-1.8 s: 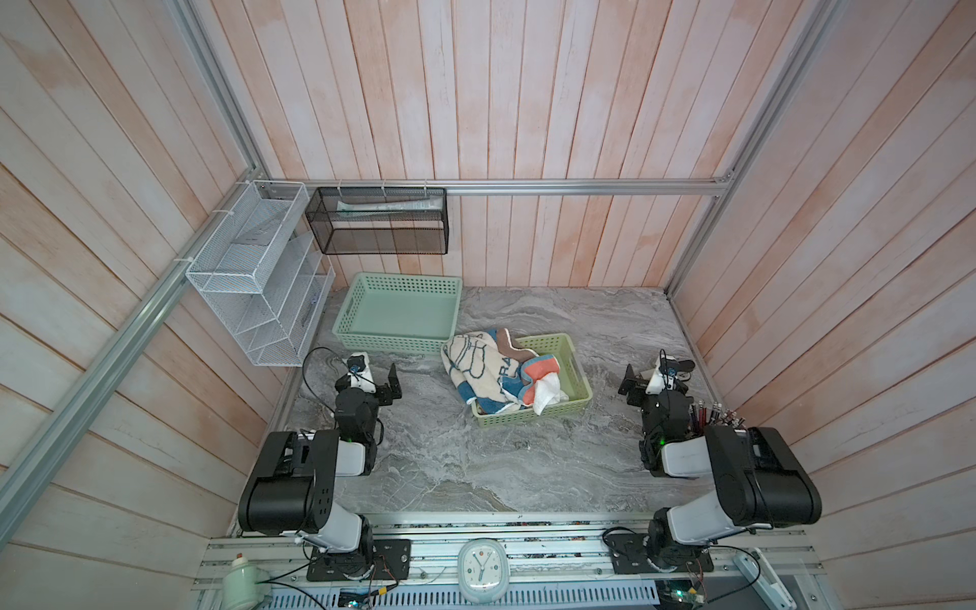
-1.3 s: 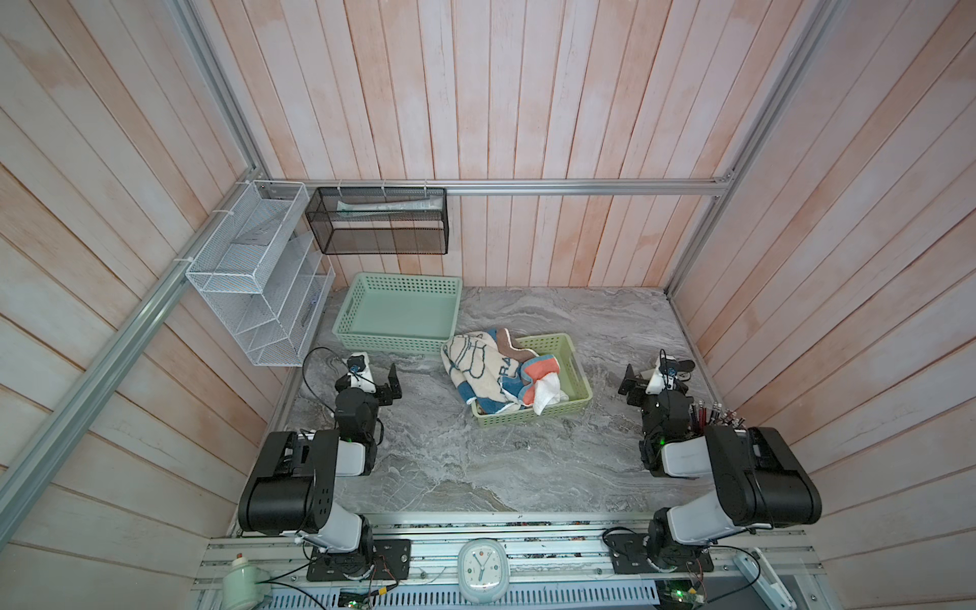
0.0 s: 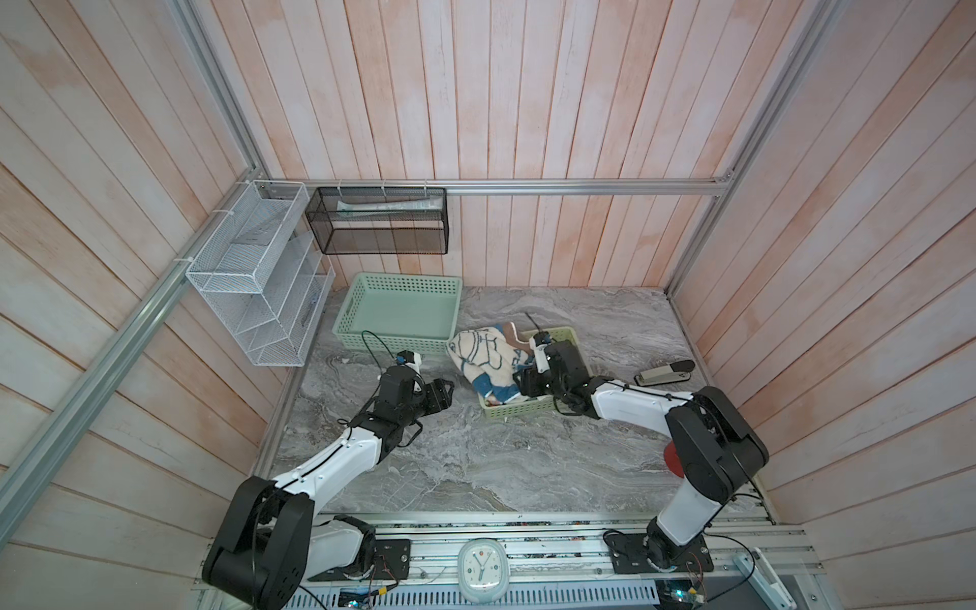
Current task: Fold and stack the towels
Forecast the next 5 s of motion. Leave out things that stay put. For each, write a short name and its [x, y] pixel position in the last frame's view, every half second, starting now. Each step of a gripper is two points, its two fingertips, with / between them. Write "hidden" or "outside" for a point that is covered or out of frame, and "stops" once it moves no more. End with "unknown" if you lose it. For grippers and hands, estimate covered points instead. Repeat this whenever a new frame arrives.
blue and cream Doraemon towel: [490, 363] [515, 339] [540, 315] [551, 305] [552, 306] [556, 282] [553, 275] [495, 370] [465, 408] [475, 386] [494, 355]
yellow-green plastic basket: [532, 372] [554, 350] [577, 328] [586, 319] stops
brown, orange and white towels: [534, 363] [557, 343] [579, 324] [589, 316] [590, 317] [584, 317] [581, 316] [578, 311] stops
robot's left gripper: [429, 391]/[451, 385] [468, 374]/[489, 369] [514, 374]/[535, 373] [529, 366]/[551, 366] [528, 366]/[550, 368] [518, 355]/[538, 356] [508, 343]/[527, 344] [434, 338]/[454, 333] [448, 403]/[471, 402] [464, 425]/[486, 420] [446, 362]/[467, 353]
robot's right gripper: [515, 377]/[534, 373] [575, 317]/[587, 319] [580, 305]/[588, 305] [571, 300]/[588, 299] [533, 285]/[557, 279] [557, 256]/[558, 256] [561, 224]/[562, 224] [481, 330]/[495, 319] [506, 370]/[524, 363] [503, 395]/[503, 394] [483, 344]/[484, 344]

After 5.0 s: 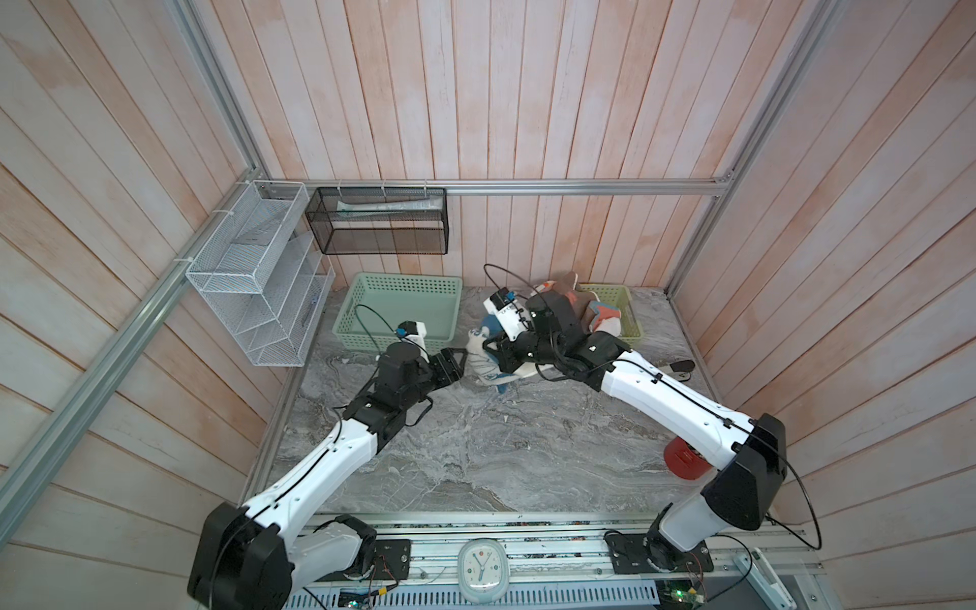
blue and cream Doraemon towel: [494, 355] [479, 409] [477, 419] [477, 419] [476, 412] [464, 404] [457, 408] [451, 415] [447, 419] [450, 416] [451, 412]
robot's left gripper: [446, 362]/[467, 354] [434, 397]/[455, 388] [460, 409]/[482, 404] [448, 415]/[471, 411] [436, 397]/[436, 397] [367, 421]/[367, 421] [414, 397]/[431, 393] [500, 344]/[521, 352] [510, 350]/[530, 361] [507, 359]/[507, 359] [489, 351]/[489, 351]
robot's right gripper: [483, 344]/[484, 344] [500, 397]/[517, 390] [496, 423]/[513, 420] [476, 391]/[494, 388] [480, 371]/[480, 371] [530, 359]/[534, 358] [552, 400]/[569, 401] [531, 451]/[552, 451] [525, 447]/[539, 447] [544, 437]/[544, 437] [528, 354]/[529, 354]

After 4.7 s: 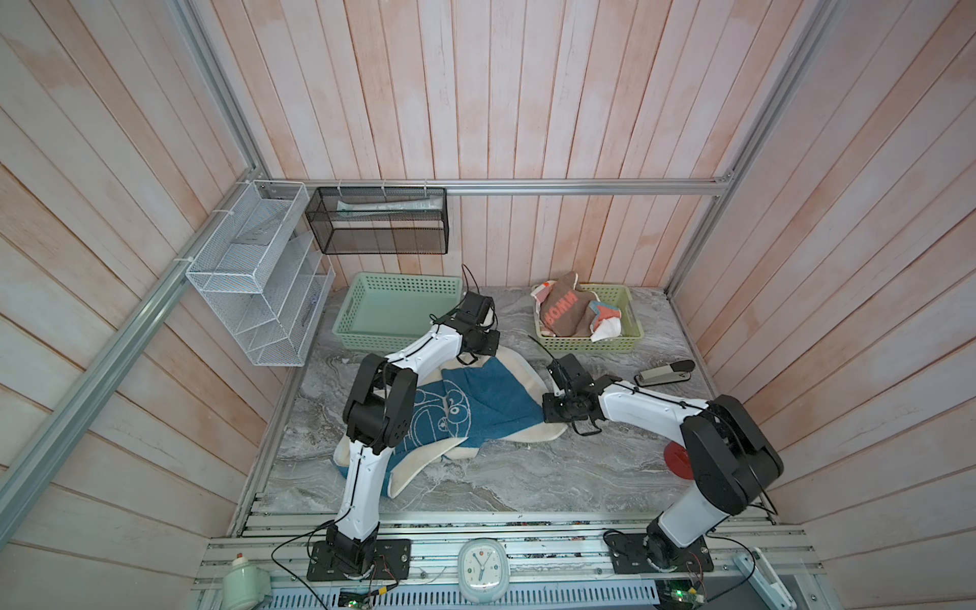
blue and cream Doraemon towel: [451, 415] [451, 411] [464, 395] [476, 369] [558, 310] [581, 314] [547, 337] [539, 324] [541, 295] [538, 315] [527, 350]
yellow-green plastic basket: [587, 319] [591, 316] [602, 310] stops
brown, orange and white towels: [576, 310] [579, 307] [593, 302] [601, 302] hidden hidden [602, 302] stops
robot's left gripper: [491, 346]/[491, 346] [491, 362]/[491, 362] [510, 345]/[510, 345] [493, 279]/[493, 279] [490, 230]/[490, 230] [500, 194]/[500, 194] [472, 202]/[472, 202] [471, 237]/[471, 237] [477, 201]/[477, 201] [459, 155]/[459, 155] [452, 203]/[452, 203]
robot's right gripper: [550, 413]/[550, 413] [526, 346]/[526, 346] [571, 340]/[571, 340] [565, 287]/[565, 287] [652, 197]/[652, 196] [683, 161]/[683, 161] [614, 186]/[615, 186] [587, 234]/[587, 234] [640, 186]/[641, 186] [652, 144]/[653, 144] [594, 191]/[595, 191]

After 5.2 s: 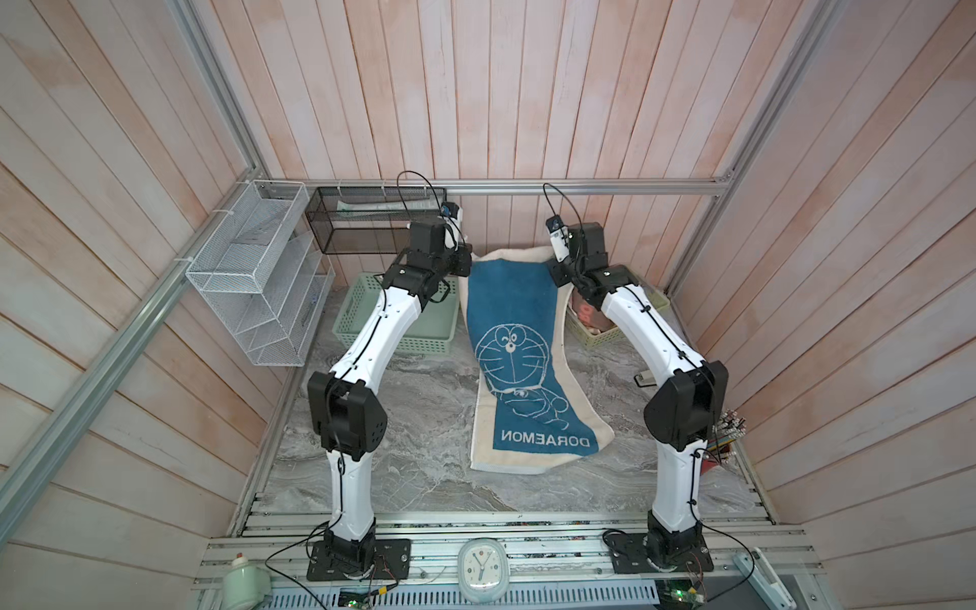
blue and cream Doraemon towel: [522, 366] [527, 390] [531, 400] [521, 375] [538, 350] [543, 326] [529, 334] [518, 366] [520, 400] [513, 413] [506, 392]
robot's left gripper: [465, 247]/[465, 247] [473, 317]/[473, 317] [451, 308]/[451, 308] [454, 277]/[454, 277] [485, 243]/[485, 243] [441, 191]/[441, 191] [442, 197]/[442, 197] [462, 259]/[462, 259] [475, 375]/[475, 375] [463, 413]/[463, 413] [447, 301]/[447, 301]
robot's right gripper: [560, 254]/[560, 254] [539, 346]/[539, 345] [514, 363]/[514, 363] [538, 312]/[538, 312] [626, 252]/[626, 252] [655, 210]/[655, 210] [609, 191]/[609, 191] [575, 266]/[575, 266] [560, 386]/[560, 386] [540, 440]/[540, 440] [554, 324]/[554, 324]

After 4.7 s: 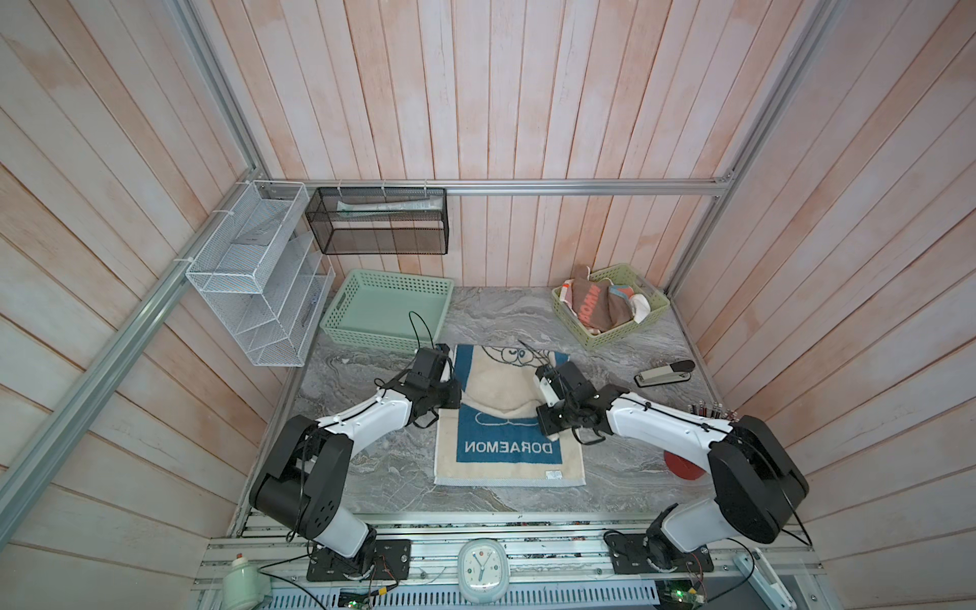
blue and cream Doraemon towel: [508, 416] [505, 380] [508, 377] [508, 413] [508, 416] [508, 416] [508, 417] [513, 418] [515, 414] stops
robot's left gripper: [456, 393]/[456, 393] [445, 266]/[445, 266] [448, 267]/[448, 267] [444, 353]/[444, 353] [428, 405]/[440, 403] [441, 402]/[452, 399] [492, 406]/[503, 406] [505, 452]/[517, 457] [473, 435]/[487, 436] [481, 415]/[492, 412] [477, 413]/[488, 408]
robot's right gripper: [541, 420]/[541, 420] [556, 285]/[556, 285] [556, 266]/[556, 266] [563, 364]/[563, 364] [556, 404]/[568, 399] [538, 396]/[547, 394] [508, 396]/[508, 395] [506, 389]/[507, 389] [511, 388]/[517, 386] [504, 424]/[506, 423] [543, 471]/[547, 470]

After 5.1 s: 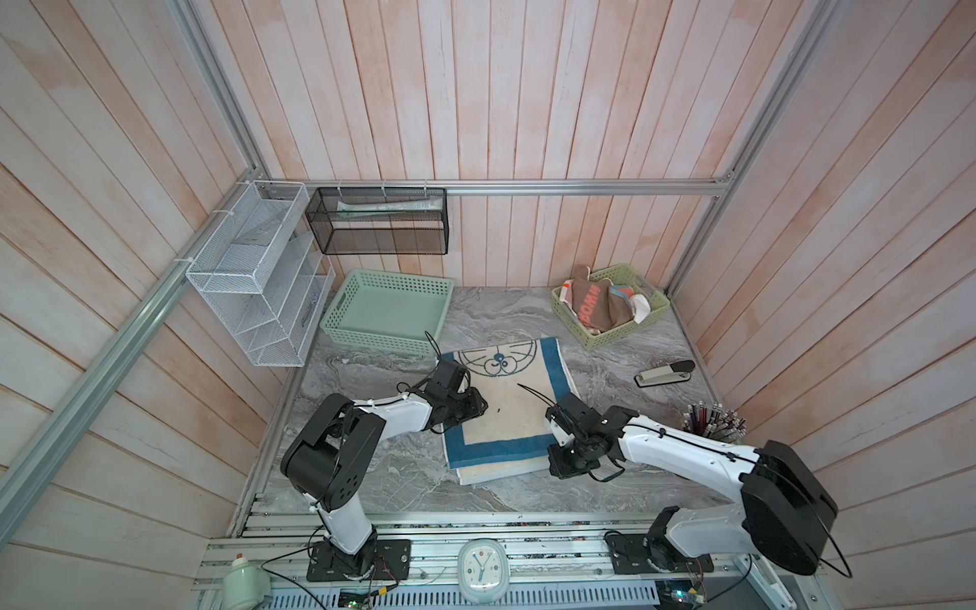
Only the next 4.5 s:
robot's left gripper: [475, 410]/[486, 406] [461, 397]/[477, 393] [424, 453]/[442, 446] [438, 468]/[455, 459] [451, 451]/[451, 451] [451, 443]/[451, 443] [450, 445]/[450, 445] [453, 422]/[453, 422] [459, 462]/[459, 462] [462, 462]/[462, 462]
robot's right gripper: [552, 471]/[557, 470] [551, 417]/[562, 416] [582, 439]/[595, 440] [576, 437]/[584, 437] [579, 432]/[579, 432] [579, 435]/[589, 436] [581, 441]/[581, 441] [594, 397]/[594, 397] [598, 441]/[598, 441] [594, 436]/[595, 436]

